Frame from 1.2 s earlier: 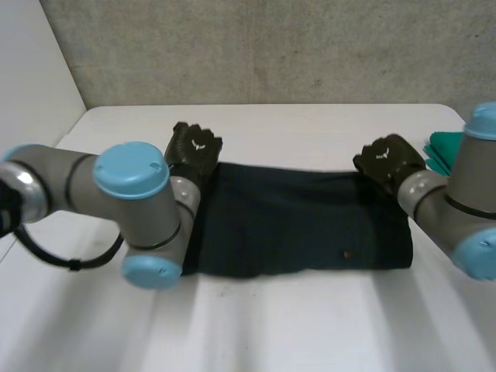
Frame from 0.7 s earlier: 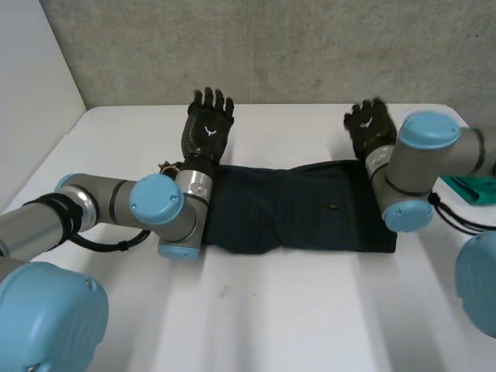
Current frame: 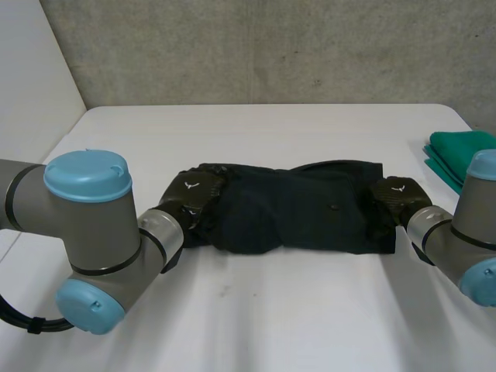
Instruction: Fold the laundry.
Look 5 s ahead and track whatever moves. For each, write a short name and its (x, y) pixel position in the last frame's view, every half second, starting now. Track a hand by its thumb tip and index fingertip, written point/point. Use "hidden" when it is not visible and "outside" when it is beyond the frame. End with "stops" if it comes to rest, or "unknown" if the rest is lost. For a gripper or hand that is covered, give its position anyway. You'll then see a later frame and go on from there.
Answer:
dark shorts: (288, 207) (329, 212) (289, 221) (277, 223) (269, 223) (267, 223) (266, 224) (265, 224) (263, 223) (283, 214) (318, 198)
left black-gloved robot hand: (208, 236)/(229, 173) (217, 239)/(234, 169) (199, 217)/(209, 145) (251, 208)/(271, 141) (243, 241)/(253, 194) (237, 239)/(251, 185) (236, 226)/(259, 160) (233, 216)/(263, 141) (229, 212)/(259, 135) (234, 213)/(268, 134) (247, 219)/(284, 137)
right black-gloved robot hand: (376, 234)/(367, 194) (424, 185)/(413, 158) (262, 228)/(247, 211) (299, 206)/(277, 154) (313, 218)/(290, 166) (316, 219)/(292, 164) (321, 215)/(295, 154) (317, 221)/(292, 163) (300, 239)/(281, 200) (310, 233)/(295, 203) (340, 210)/(325, 183)

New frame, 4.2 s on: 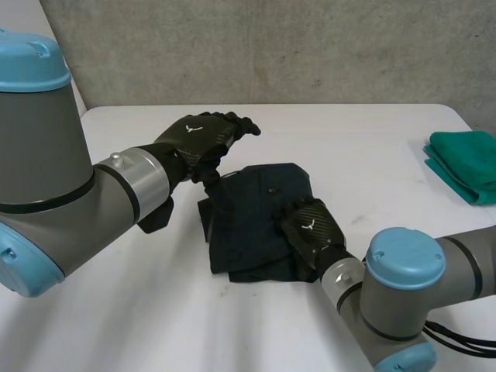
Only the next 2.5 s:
dark shorts: (263, 223) (297, 207) (332, 192) (378, 174) (449, 70) (467, 146)
left black-gloved robot hand: (227, 210)/(258, 132) (239, 216)/(274, 135) (252, 221)/(291, 139) (268, 226)/(312, 140) (270, 232)/(308, 148) (270, 246)/(307, 164)
right black-gloved robot hand: (293, 246)/(277, 215) (322, 224)/(307, 195) (351, 201)/(337, 175) (403, 175)/(387, 153) (487, 66)/(476, 29) outside

